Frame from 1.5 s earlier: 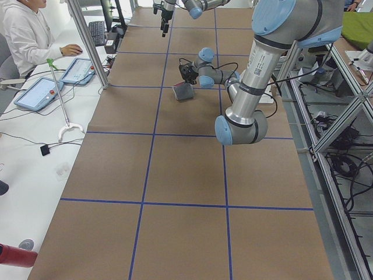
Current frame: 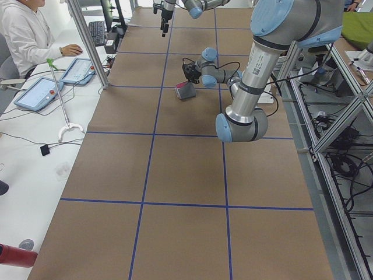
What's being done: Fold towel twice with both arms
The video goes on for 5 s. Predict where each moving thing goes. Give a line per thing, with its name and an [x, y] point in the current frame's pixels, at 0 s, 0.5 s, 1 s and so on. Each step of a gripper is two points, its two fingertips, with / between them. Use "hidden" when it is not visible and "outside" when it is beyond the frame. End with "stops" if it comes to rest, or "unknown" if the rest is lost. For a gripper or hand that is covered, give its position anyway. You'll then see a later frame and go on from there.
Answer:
robot's left gripper: [189, 81]/[189, 81] [189, 83]/[187, 79] [190, 85]/[187, 73] [189, 81]/[187, 70] [175, 91]/[178, 82] [152, 120]/[160, 110] [137, 165]/[147, 149] [153, 202]/[161, 182] [160, 210]/[167, 189] stops
robot's right gripper: [165, 39]/[163, 32] [165, 39]/[163, 32] [165, 38]/[163, 32] [163, 33]/[163, 27] [166, 20]/[165, 13] [173, 7]/[171, 2] [181, 4]/outside [186, 5]/outside stops

